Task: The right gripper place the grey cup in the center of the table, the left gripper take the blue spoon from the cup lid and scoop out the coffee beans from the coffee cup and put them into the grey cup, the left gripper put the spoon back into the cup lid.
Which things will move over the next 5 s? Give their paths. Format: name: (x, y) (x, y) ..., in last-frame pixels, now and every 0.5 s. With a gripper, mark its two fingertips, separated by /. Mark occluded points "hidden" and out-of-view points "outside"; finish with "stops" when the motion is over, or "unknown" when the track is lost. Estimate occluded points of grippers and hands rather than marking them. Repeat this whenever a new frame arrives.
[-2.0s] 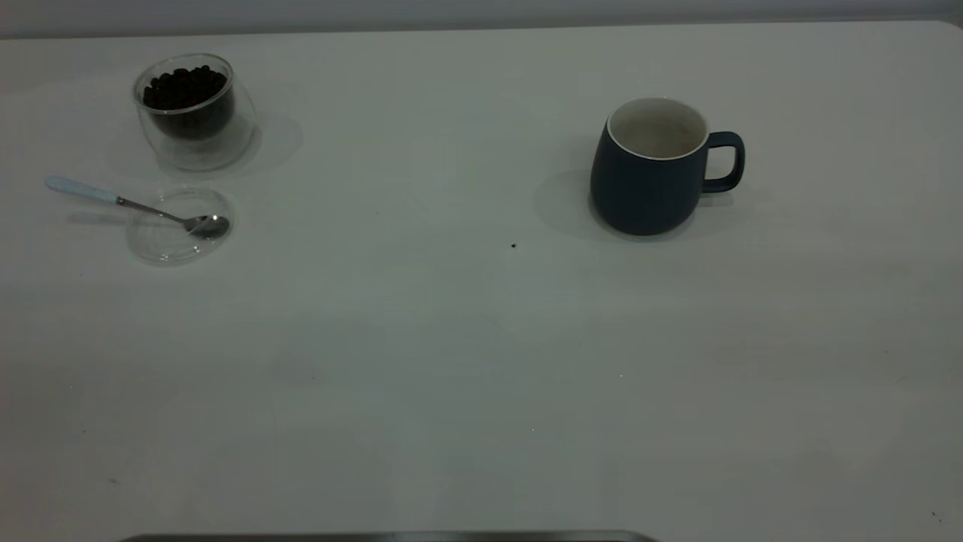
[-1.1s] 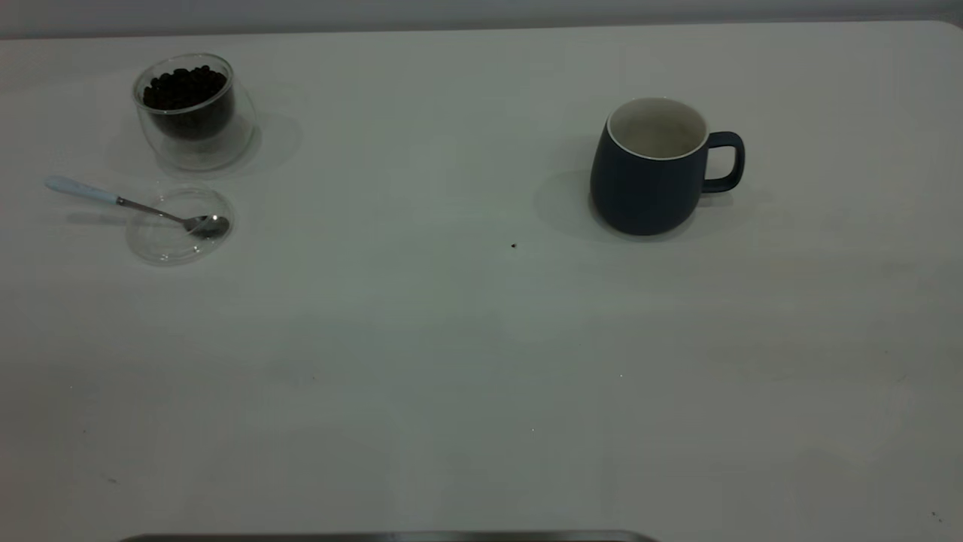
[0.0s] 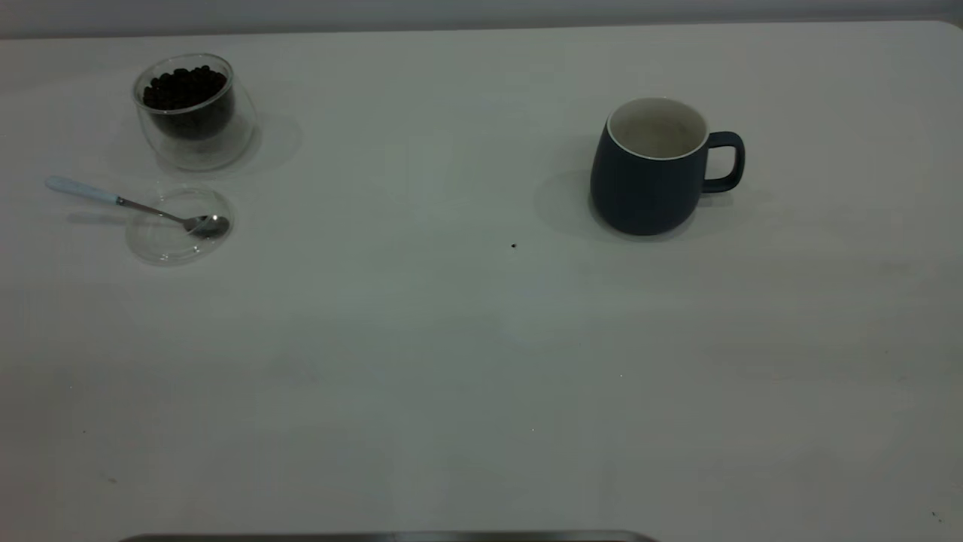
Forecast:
dark grey mug: (658, 166) (658, 166) (658, 166) (658, 166) (658, 166) (658, 166) (667, 166) (662, 165) (638, 165) (588, 160) (566, 157)
robot's right gripper: outside outside outside outside (726, 40)/(763, 47) (661, 70)/(691, 79) (618, 127)/(647, 134) (595, 144)/(622, 149) (558, 153)/(586, 156) (491, 107)/(521, 109) (435, 111)/(466, 112)

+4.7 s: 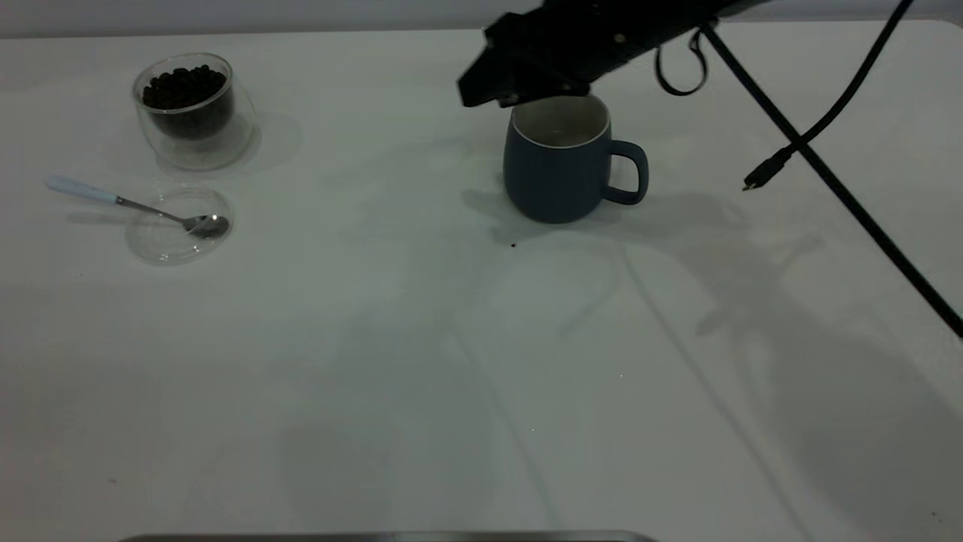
dark grey mug: (566, 157) (566, 157) (566, 157) (566, 157) (493, 157) (433, 157) (418, 160) stops
robot's right gripper: (464, 93)/(494, 95) (436, 117)/(466, 116) (620, 71)/(642, 65) (630, 157)/(644, 144) (556, 150)/(573, 133) (451, 172)/(469, 151) (518, 75)/(538, 58) outside outside outside outside

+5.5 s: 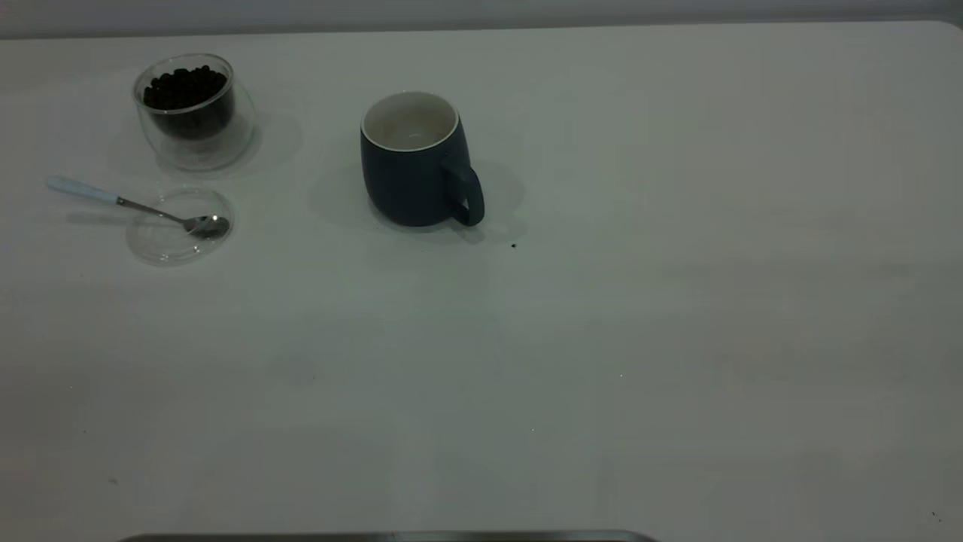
robot's left gripper: outside outside outside outside outside outside outside outside outside/(3, 133) outside/(16, 134) (22, 193)/(41, 173)

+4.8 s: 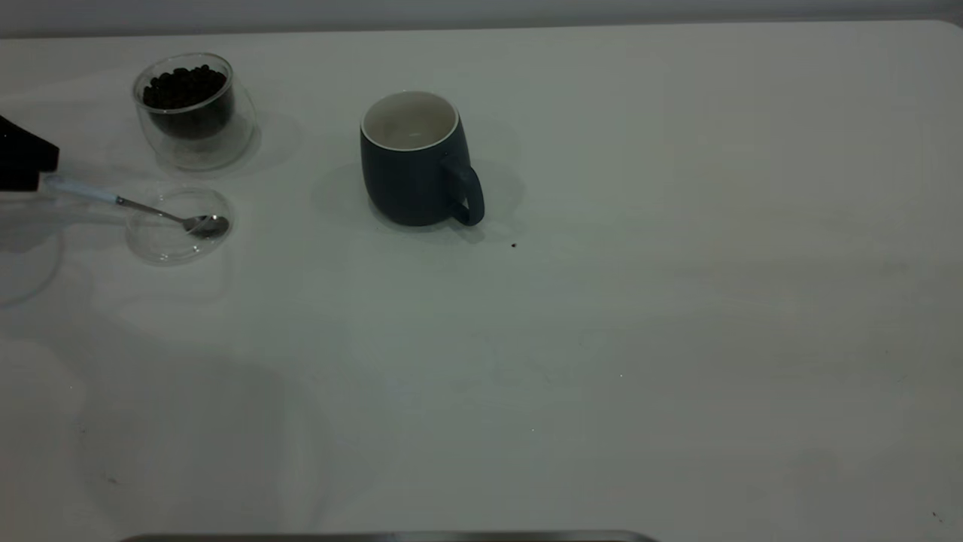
blue-handled spoon: (138, 206) (138, 206) (139, 206) (143, 208) (147, 208) (156, 200) (137, 198) (119, 165) (119, 158) (137, 115) (122, 34)
clear glass lid: (179, 226) (179, 226) (180, 226) (184, 226) (188, 226) (196, 229) (201, 222) (199, 219) stops
robot's left gripper: (14, 181)/(34, 162) (34, 204)/(50, 183) (43, 196)/(55, 172) (76, 201)/(89, 178) (82, 200)/(94, 179) (89, 187)/(92, 179) (67, 183)/(68, 178) (44, 124)/(46, 119) (45, 137)/(47, 129) (51, 89)/(54, 80) outside

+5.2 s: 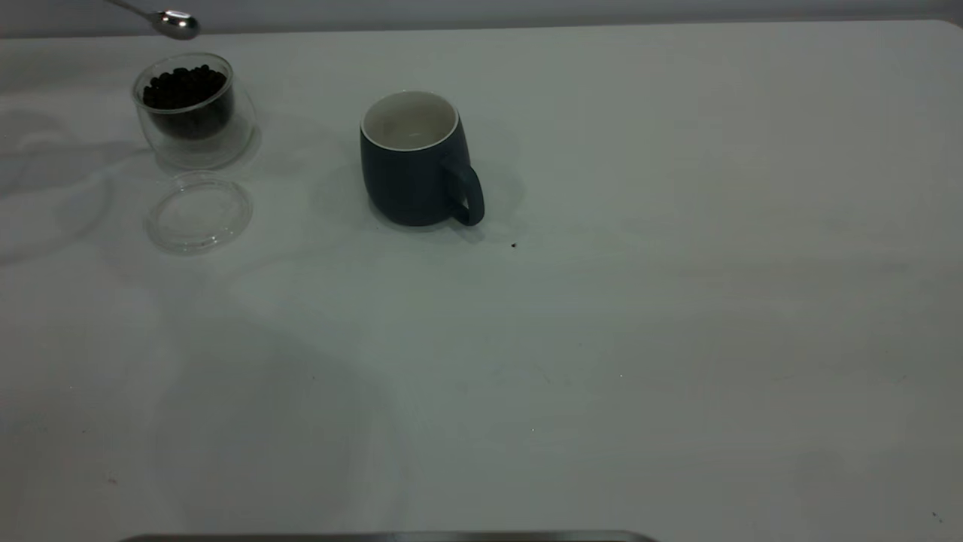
blue-handled spoon: (110, 3) (104, 22) (97, 42) (108, 74) (114, 83) (118, 68) (123, 48) (160, 48) (223, 47) (293, 52) (321, 57)
spoonful of coffee beans: (187, 96) (187, 96) (187, 96) (187, 96) (187, 96) (194, 83) (205, 63) (239, 64) (300, 68) (368, 79) (396, 90)
robot's left gripper: outside (15, 14)/(18, 4) (14, 20)/(17, 12) (36, 58)/(39, 49) (43, 69)/(46, 59) (48, 36)/(49, 24) (49, 34)/(49, 22) (58, 33)/(59, 21) (162, 31)/(164, 19) (239, 34)/(241, 23) (263, 36)/(265, 27)

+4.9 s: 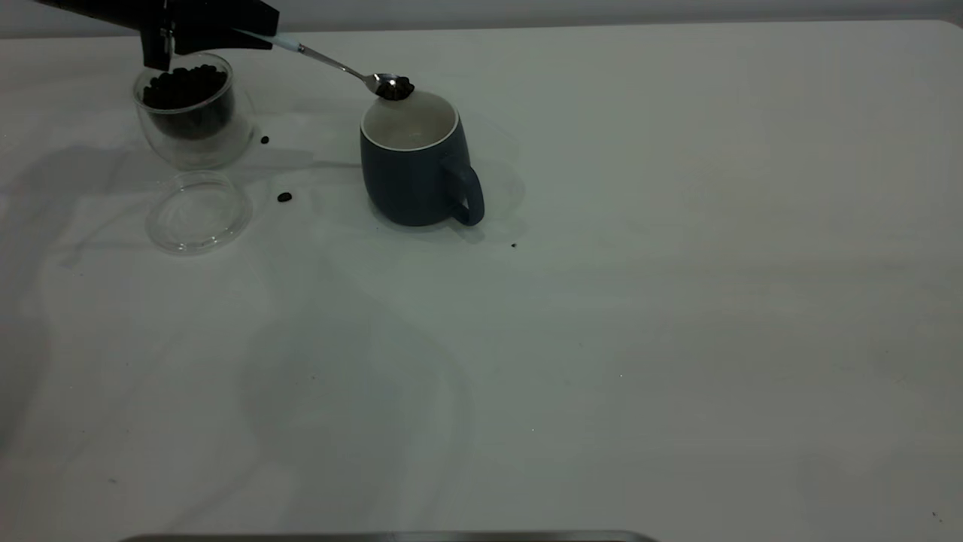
blue-handled spoon: (320, 57) (322, 58) (318, 43) hidden hidden (88, 138) (122, 179) (152, 188) (154, 189) (152, 193) (152, 197)
robot's left gripper: (262, 36)/(265, 26) (264, 34)/(266, 29) (263, 21)/(265, 14) outside outside (2, 126)/(6, 115) (61, 166)/(65, 157) (85, 178)/(88, 168) (88, 181)/(91, 172) (86, 189)/(94, 165) (75, 198)/(92, 164)

